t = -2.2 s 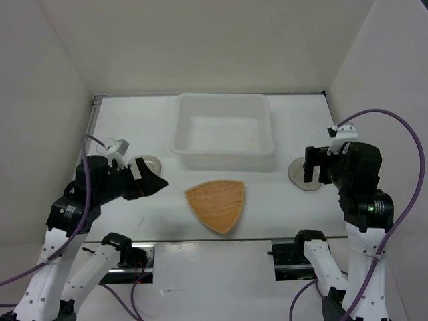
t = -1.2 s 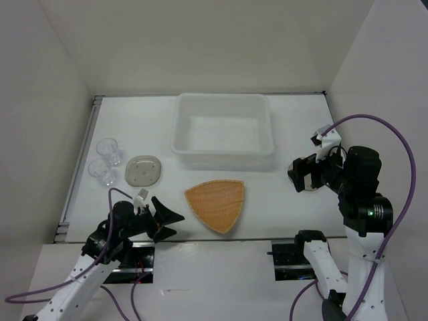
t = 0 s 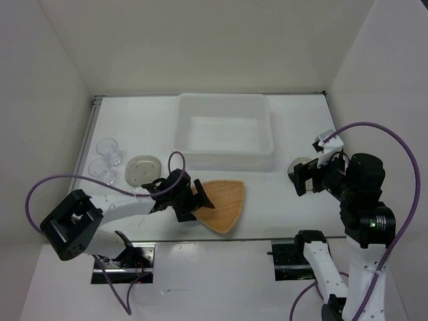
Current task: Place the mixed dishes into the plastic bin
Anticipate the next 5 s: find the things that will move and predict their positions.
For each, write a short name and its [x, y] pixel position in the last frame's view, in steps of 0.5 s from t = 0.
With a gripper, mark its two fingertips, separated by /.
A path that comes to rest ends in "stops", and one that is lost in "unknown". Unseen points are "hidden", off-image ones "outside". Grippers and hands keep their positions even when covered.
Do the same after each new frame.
orange woven triangular tray: [217, 205] [227, 206] [231, 174] [231, 128] [232, 126] [234, 129] stops
robot's left gripper: [196, 218]/[213, 207] [211, 209]/[211, 209] [210, 181]/[210, 181] [219, 133]/[219, 133] [224, 124]/[224, 124] [222, 137]/[226, 131] [215, 134]/[229, 118] [168, 117]/[192, 111] [129, 156]/[154, 152] [133, 160]/[158, 157] [133, 167]/[158, 162]
robot's right gripper: [290, 173]/[316, 160] [292, 173]/[318, 161] [298, 172]/[327, 163] [302, 170]/[333, 163] [304, 169]/[336, 163] [305, 170]/[337, 164] [307, 170]/[339, 165] [302, 152]/[331, 149] [295, 154]/[319, 149] [316, 179]/[339, 178] [314, 183]/[332, 182]

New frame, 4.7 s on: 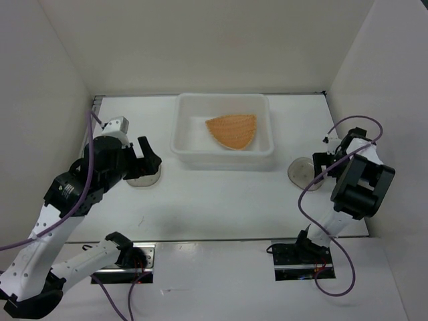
smoky glass plate: [306, 174] [308, 184] [315, 161] [277, 138] [232, 127] stops
robot's left gripper: [135, 162]/[160, 159] [132, 171]/[156, 166] [130, 177]/[153, 170] [129, 178]/[153, 171] [124, 183]/[148, 176] [121, 195]/[144, 185] [132, 184]/[155, 177] [143, 175]/[165, 170] [153, 181]/[172, 176] [162, 183]/[165, 183] [158, 175]/[158, 175]
robot's right gripper: [315, 183]/[336, 182] [321, 181]/[322, 181] [323, 174]/[323, 174] [300, 91]/[300, 91] [241, 116]/[241, 116] [237, 118]/[250, 107] [259, 139]/[278, 121] [298, 161]/[324, 153] [292, 159]/[318, 153] stops

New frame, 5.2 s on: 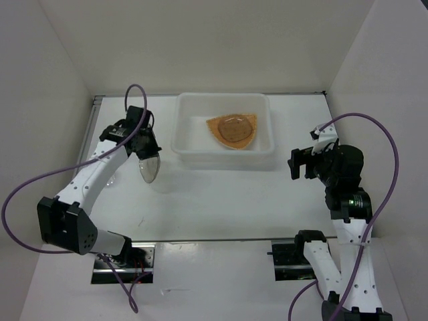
smoky glass plate: [150, 166] [161, 145] [201, 116] hidden [234, 117] hidden hidden [235, 128] stops
clear plastic cup: hidden [109, 152] [109, 152] [109, 152] [109, 152] [109, 152] [109, 152] [109, 152] [109, 152] [110, 151] [116, 133]
robot's left gripper: [157, 154]/[157, 154] [165, 128]/[165, 128] [222, 116]/[222, 116] [240, 127]/[240, 127] [244, 126]/[244, 126] [235, 124]/[253, 131] [157, 94]/[180, 89] [106, 141]/[129, 133] [109, 146]/[131, 138] [111, 149]/[131, 143] [118, 138]/[118, 138]

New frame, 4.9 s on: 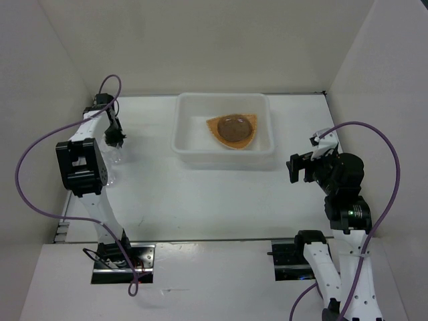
clear plastic cup: [112, 150] [133, 56] [189, 98] [196, 114] [200, 122] stops
clear plastic cup: [102, 172] [102, 172] [102, 172] [102, 172] [102, 172] [102, 172] [102, 172] [103, 172] [105, 166] [130, 129] [176, 109]
robot's left gripper: [119, 146]/[119, 146] [135, 54]/[135, 54] [199, 103]/[200, 103] [203, 114]/[203, 114] [202, 120]/[207, 120] [170, 107]/[191, 106] [91, 166]/[115, 158] [98, 167]/[120, 159] [114, 167]/[114, 167] [121, 112]/[121, 112] [198, 126]/[198, 126]

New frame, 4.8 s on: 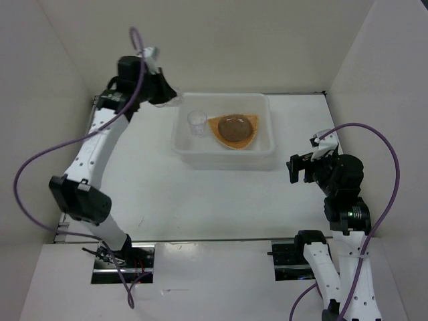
clear plastic cup: [169, 97] [187, 126] [193, 139] stops
robot's left gripper: [175, 95]/[175, 95] [199, 142]/[199, 142] [196, 138]/[204, 140] [182, 109]/[201, 112] [151, 160]/[170, 158] [127, 182]/[153, 175] [129, 186]/[155, 179] [132, 187]/[158, 180] stops
robot's right gripper: [288, 162]/[313, 154] [287, 162]/[313, 154] [288, 162]/[313, 154] [286, 133]/[286, 133] [244, 137]/[244, 137] [222, 148]/[222, 148] [219, 148]/[219, 148] [223, 134]/[223, 134] [221, 129]/[221, 129] [220, 135]/[220, 135] [216, 135]/[216, 135]

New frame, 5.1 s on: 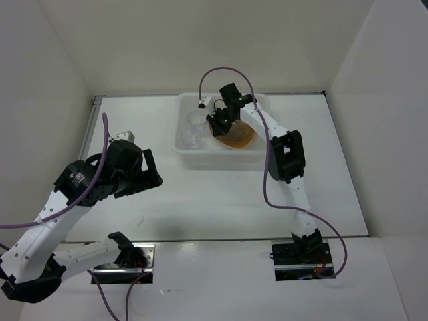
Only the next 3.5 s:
robot's left gripper: [135, 188]/[161, 180] [134, 190]/[159, 182] [133, 192]/[159, 184] [133, 194]/[158, 185] [133, 195]/[158, 186] [133, 198]/[157, 188] [130, 195]/[155, 186] [108, 174]/[134, 169]
robot's right gripper: [214, 135]/[214, 135] [213, 135]/[213, 135] [219, 124]/[219, 124] [214, 144]/[214, 144] [221, 139]/[221, 139] [228, 135]/[228, 135] [224, 129]/[236, 115] [275, 135]/[298, 120]

